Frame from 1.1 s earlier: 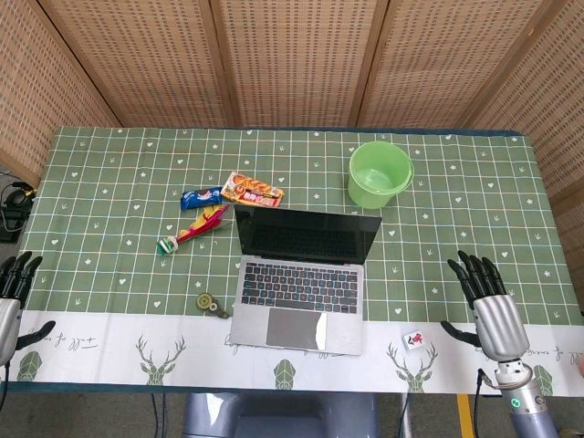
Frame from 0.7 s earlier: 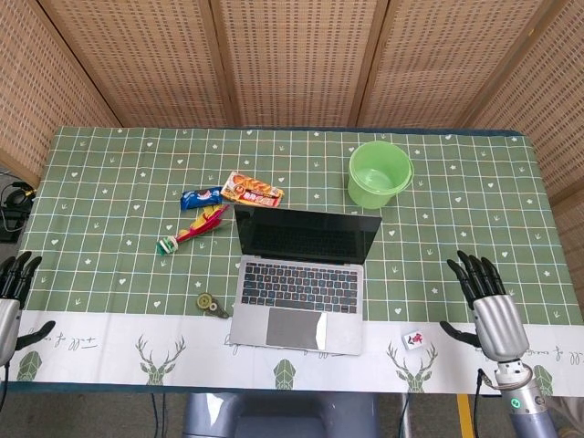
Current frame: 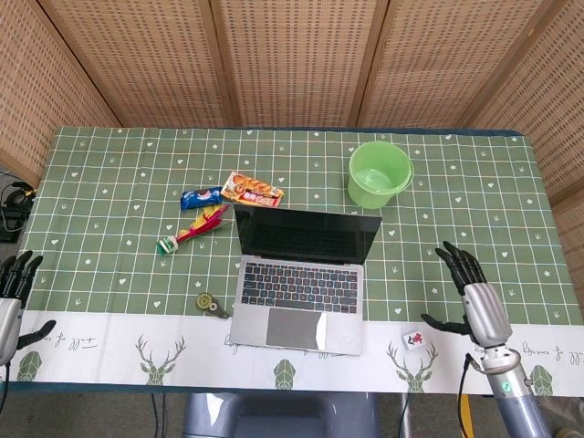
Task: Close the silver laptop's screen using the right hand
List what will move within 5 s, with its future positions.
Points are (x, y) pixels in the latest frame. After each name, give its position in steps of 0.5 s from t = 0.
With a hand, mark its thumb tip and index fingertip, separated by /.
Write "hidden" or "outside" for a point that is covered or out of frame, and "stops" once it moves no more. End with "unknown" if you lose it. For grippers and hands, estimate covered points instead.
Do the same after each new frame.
silver laptop: (301, 278) (301, 278) (301, 278) (301, 281) (299, 290) (297, 299) (296, 309) stops
right robot hand: (422, 316)/(436, 250) (404, 267)/(428, 212) (379, 253)/(398, 205) (359, 255)/(363, 216) (351, 259)/(350, 231) (350, 264)/(346, 244) (350, 272)/(343, 262) (341, 293)/(333, 283) (329, 316)/(319, 310) (324, 324)/(313, 320) (326, 327)/(314, 320)

